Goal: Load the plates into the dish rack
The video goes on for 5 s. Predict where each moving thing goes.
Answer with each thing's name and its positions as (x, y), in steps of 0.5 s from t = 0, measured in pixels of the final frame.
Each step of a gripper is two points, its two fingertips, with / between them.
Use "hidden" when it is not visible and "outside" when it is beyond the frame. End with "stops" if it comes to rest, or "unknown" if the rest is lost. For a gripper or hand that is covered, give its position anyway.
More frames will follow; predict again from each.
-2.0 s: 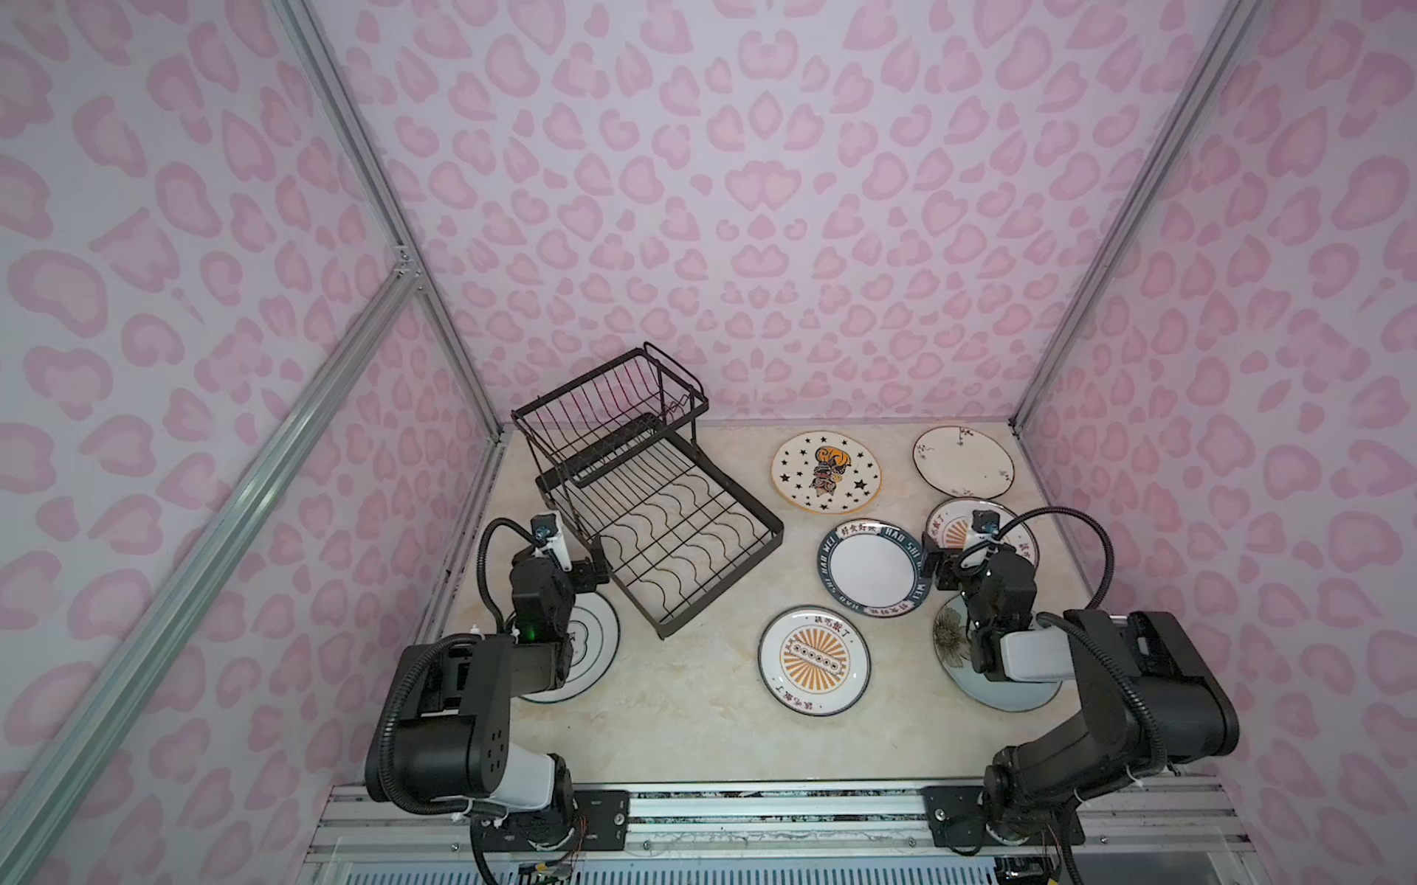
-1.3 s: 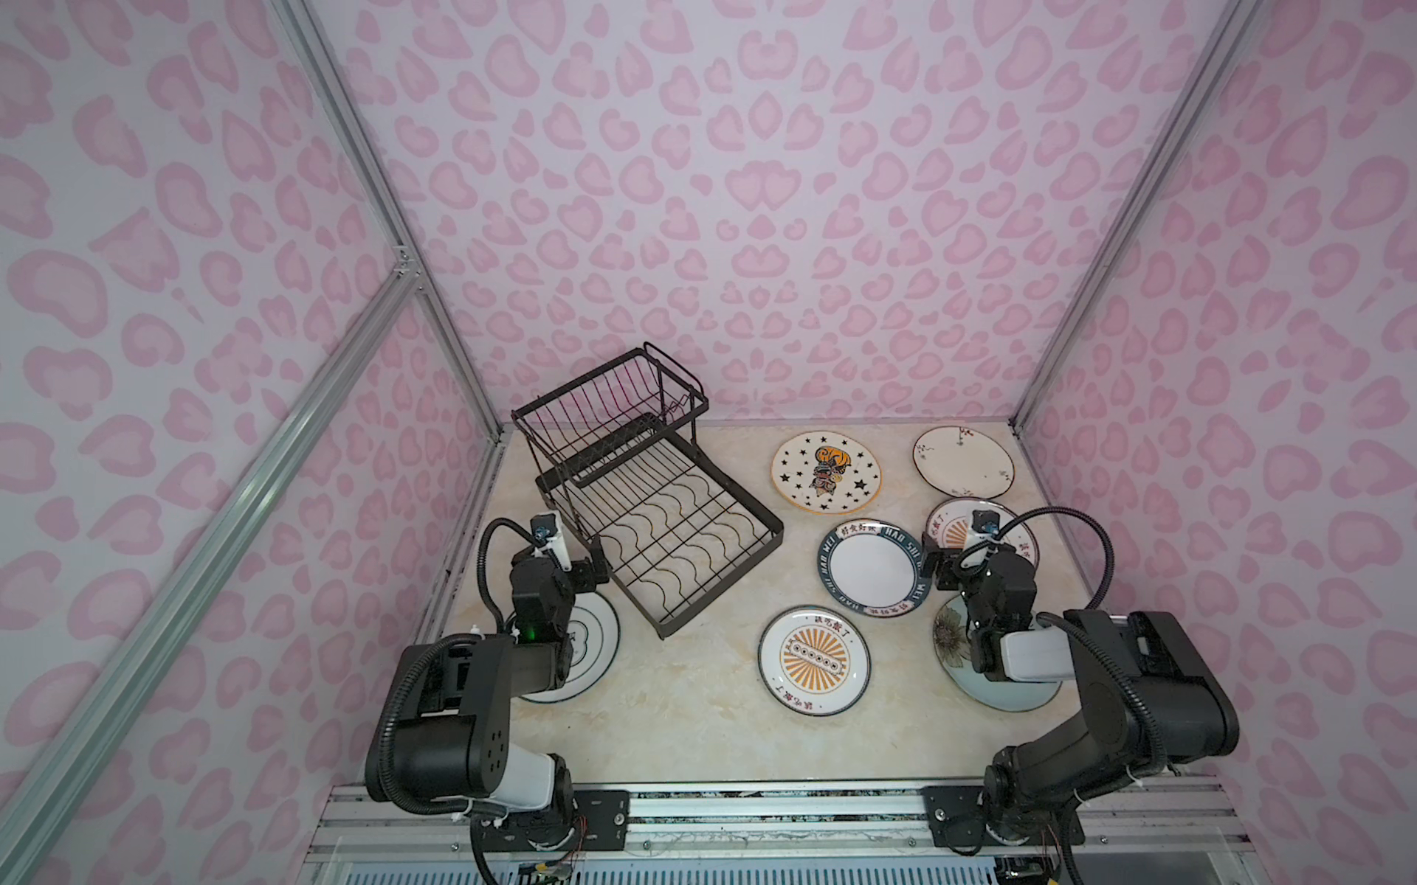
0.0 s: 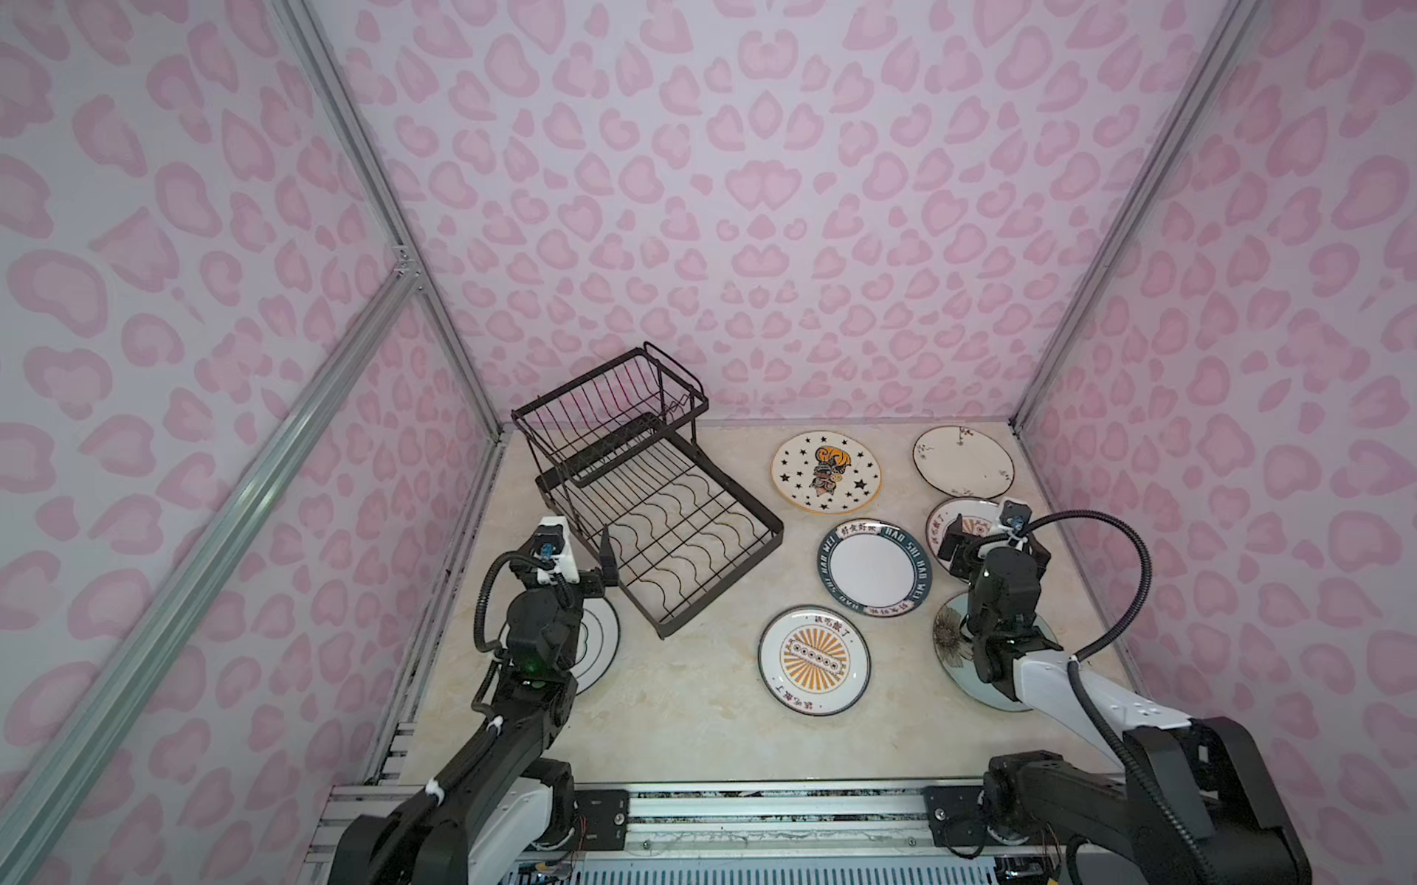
robot's left gripper: (544, 529)/(605, 528) (513, 498)/(578, 484) (563, 492)/(618, 481) (571, 517)/(624, 498) (570, 516)/(623, 496) (578, 521)/(630, 500) (595, 518)/(646, 498) (597, 518)/(648, 499) (600, 520)/(651, 501) (622, 525)/(673, 508) (635, 523)/(686, 509)
robot's right gripper: (960, 519)/(1022, 535) (955, 478)/(1017, 492) (901, 482)/(944, 491) (885, 490)/(910, 503) (876, 484)/(897, 496) (864, 488)/(880, 499) (859, 485)/(869, 493) (862, 485)/(866, 489) (867, 475)/(868, 476) (891, 465)/(892, 466) (896, 465)/(897, 466)

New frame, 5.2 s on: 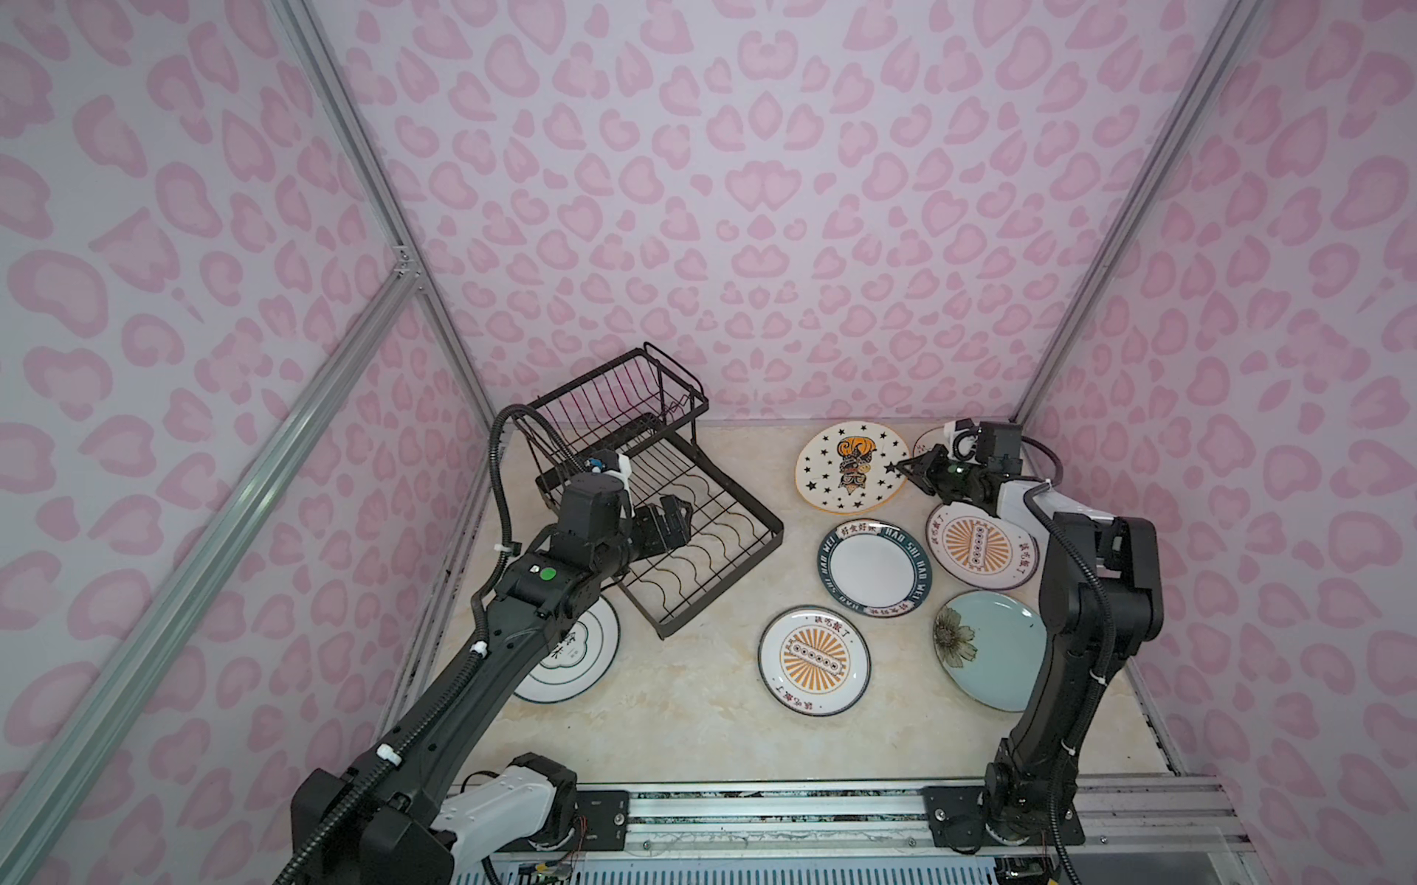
cream plate with stars and cartoon: (852, 465) (850, 446) (809, 475) (773, 498) (758, 503) (743, 508) (741, 507) (744, 505) (746, 502) (741, 511) (737, 511)
robot's left gripper: (640, 523)/(691, 508) (653, 519)/(703, 504) (660, 527)/(706, 512) (662, 535)/(704, 519) (673, 529)/(710, 514) (682, 526)/(713, 513) (688, 523)/(707, 515) stops
robot's right gripper: (898, 465)/(899, 466) (901, 449)/(902, 450) (860, 471)/(861, 471) (827, 489)/(827, 490) (811, 489)/(811, 489) (800, 490)/(800, 490) (794, 493)/(795, 494) (794, 493)/(795, 494) (796, 490)/(797, 492) (789, 502)/(792, 508) (774, 504)/(775, 511)

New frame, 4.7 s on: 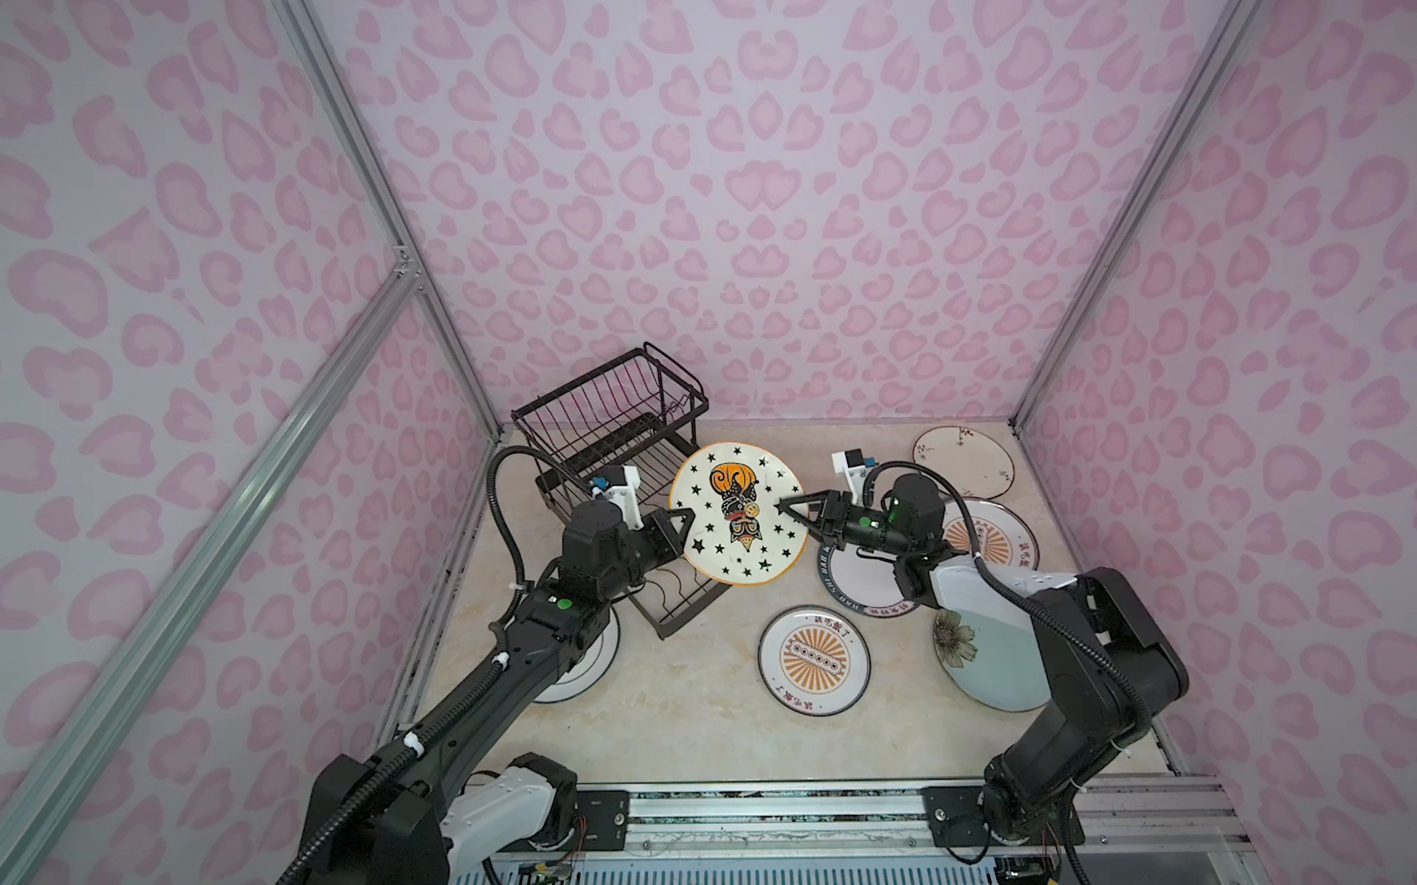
cream plate with stars and cartoon: (737, 513) (737, 509) (733, 505) (732, 503) (747, 481) (755, 441) (741, 382) (710, 336) (679, 341) (661, 346) (655, 346)
robot's left gripper: (691, 514)/(693, 513) (689, 513)/(691, 512) (686, 509)/(689, 508) (683, 512)/(701, 504) (663, 511)/(688, 501) (626, 540)/(655, 530) (612, 570)/(642, 559) (602, 582)/(633, 570) (598, 588)/(629, 576) (594, 593)/(625, 580) (590, 599)/(621, 585)
robot's right gripper: (780, 504)/(783, 511) (772, 504)/(773, 510) (772, 502)/(772, 504) (772, 501)/(772, 502) (788, 489)/(788, 490) (806, 421)/(806, 421) (796, 357)/(797, 357) (755, 319)/(756, 319) (726, 331)/(727, 332) (700, 336)/(701, 336) (691, 331)/(692, 332)

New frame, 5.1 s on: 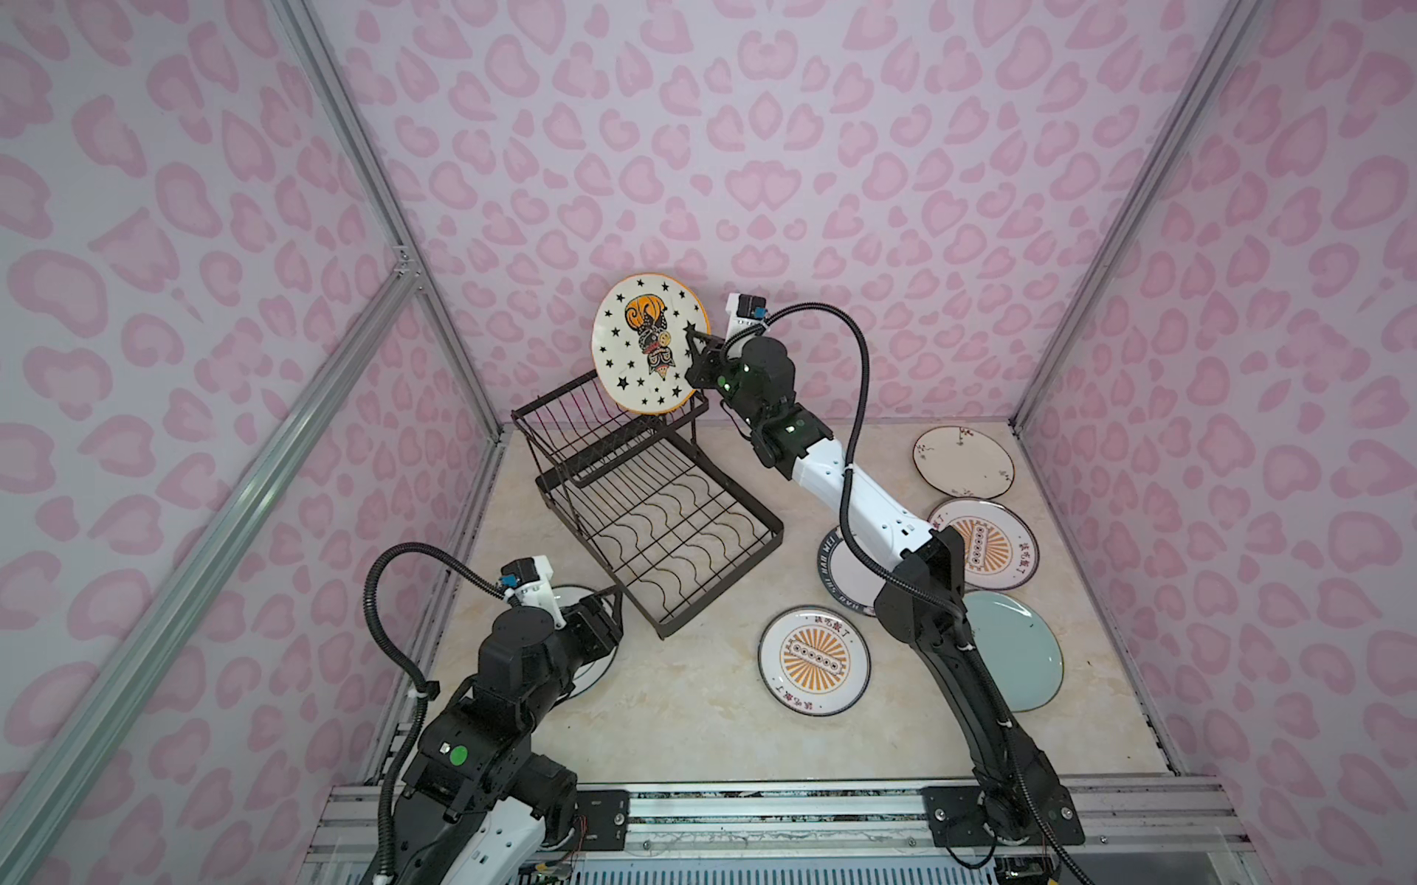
robot's left gripper: (589, 602)/(619, 589) (584, 610)/(614, 595) (585, 612)/(614, 597) (580, 616)/(610, 600) (574, 617)/(604, 601) (571, 618)/(602, 602) stops

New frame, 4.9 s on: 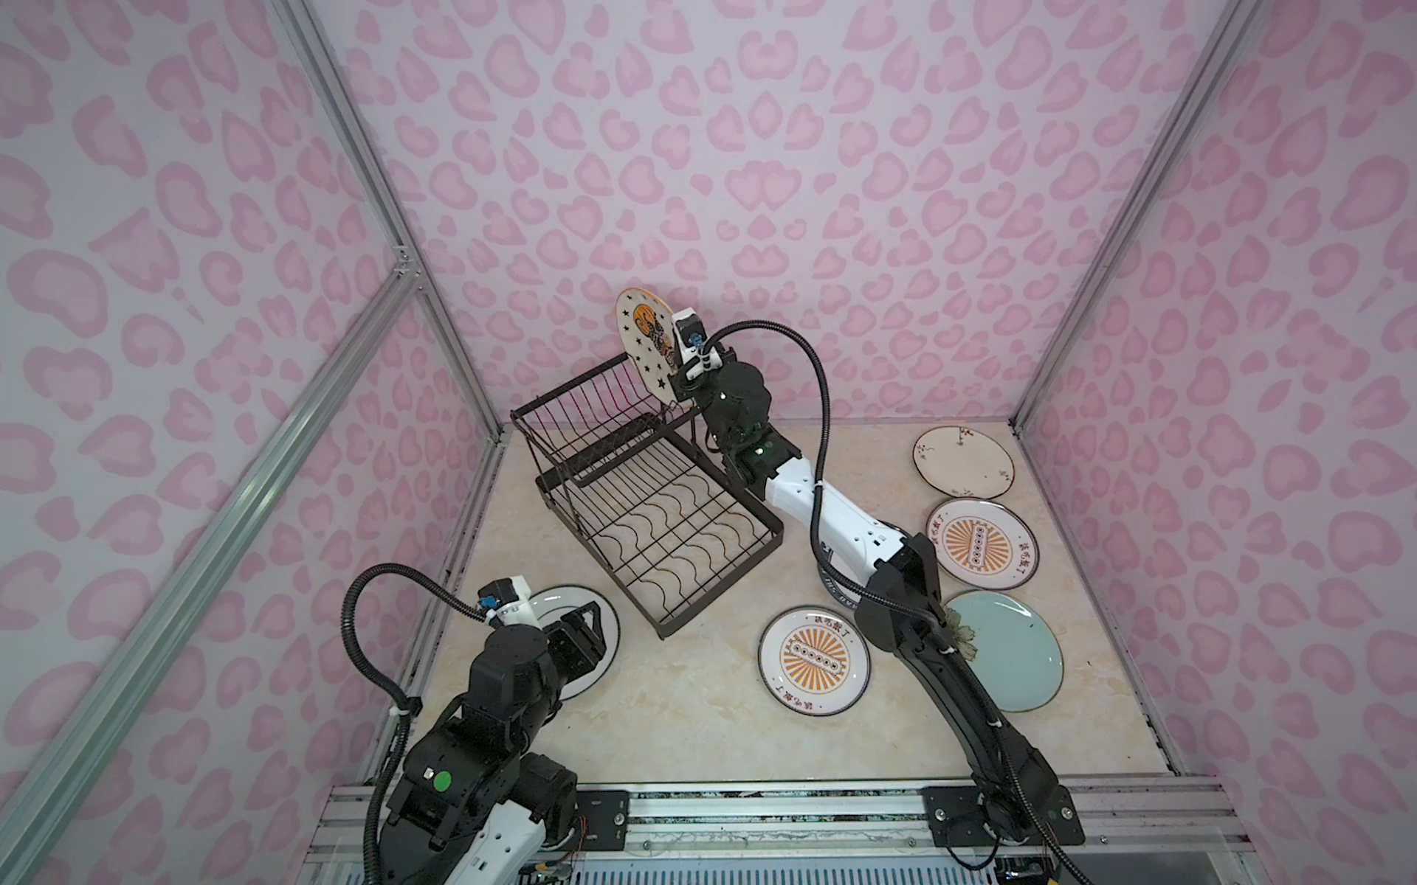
robot's left gripper: (564, 623)/(596, 605) (565, 622)/(598, 605) (566, 623)/(600, 605) (575, 596)/(613, 579) (628, 556)/(659, 545) (698, 551)/(729, 546) (727, 556)/(757, 552) stops
robot's right gripper: (673, 332)/(683, 327) (668, 332)/(696, 321) (686, 310)/(729, 298) (753, 338)/(804, 326) (840, 428)/(893, 418) (926, 466)/(982, 473) (971, 498)/(1008, 517) (1025, 533)/(1048, 555) (1029, 556)/(1048, 576) (1020, 552)/(1034, 570) (1017, 552)/(1023, 559)

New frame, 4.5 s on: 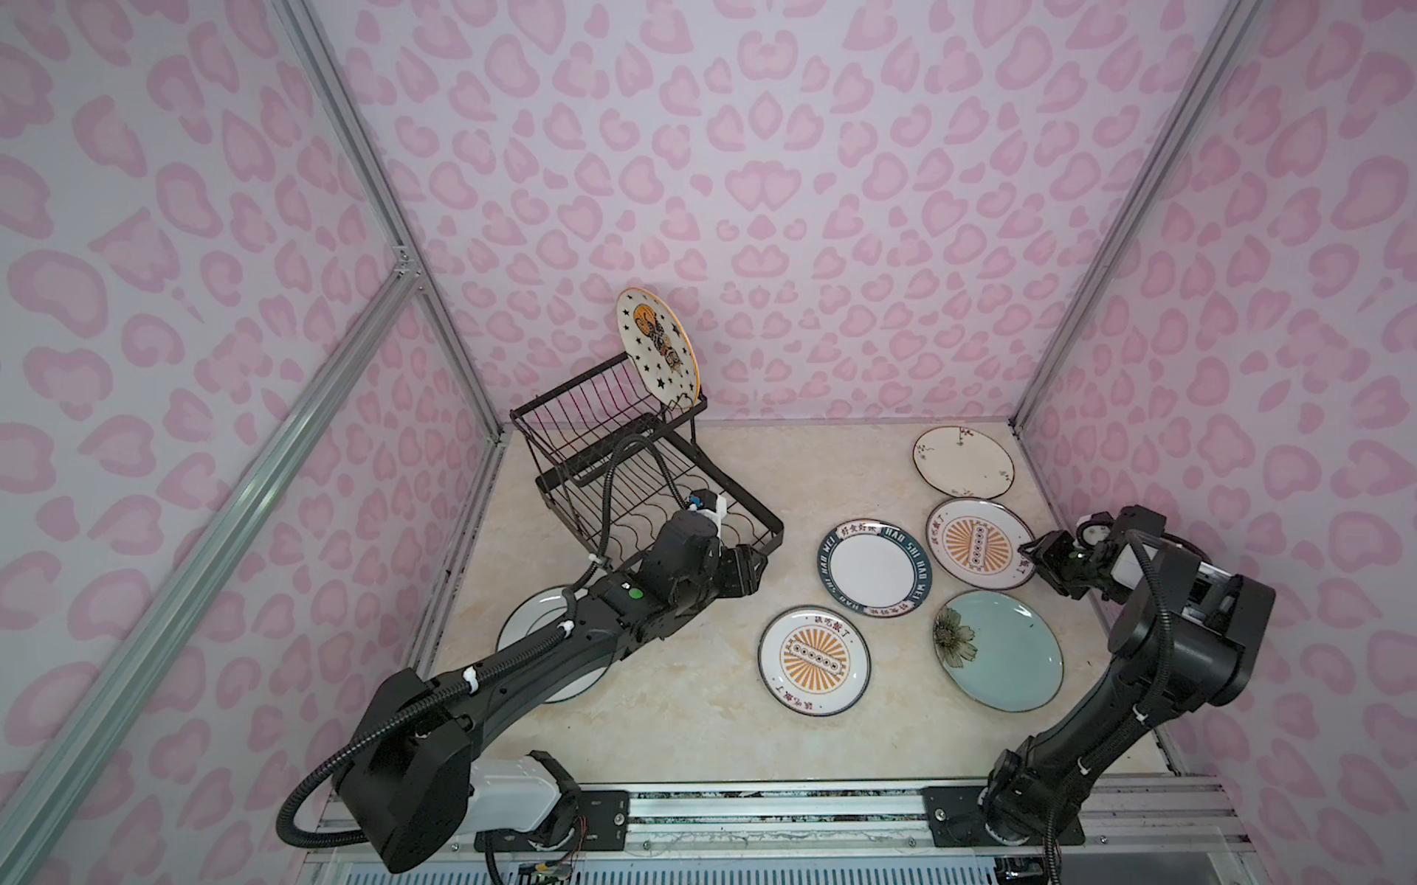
white plate with orange sunburst: (981, 542) (979, 539) (977, 537) (979, 529) (952, 515) (871, 499) (803, 496) (774, 510) (762, 516) (757, 509) (745, 497)
robot's left gripper: (736, 561)/(767, 559) (733, 564)/(763, 561) (733, 563)/(763, 561) (733, 563)/(763, 561) (733, 563)/(763, 561) (719, 554)/(752, 550) (709, 544)/(740, 538) (708, 534)/(736, 529) (715, 529)/(722, 527) (714, 519)/(717, 518) (692, 508)/(694, 507)
robot's right gripper: (1020, 552)/(1034, 570) (1017, 552)/(1023, 559) (1020, 548)/(1021, 549) (1028, 539)/(1029, 539) (1015, 521)/(1016, 521) (915, 495)/(915, 496) (849, 482)/(849, 482) (821, 492)/(821, 492) (807, 498)/(807, 499) stops

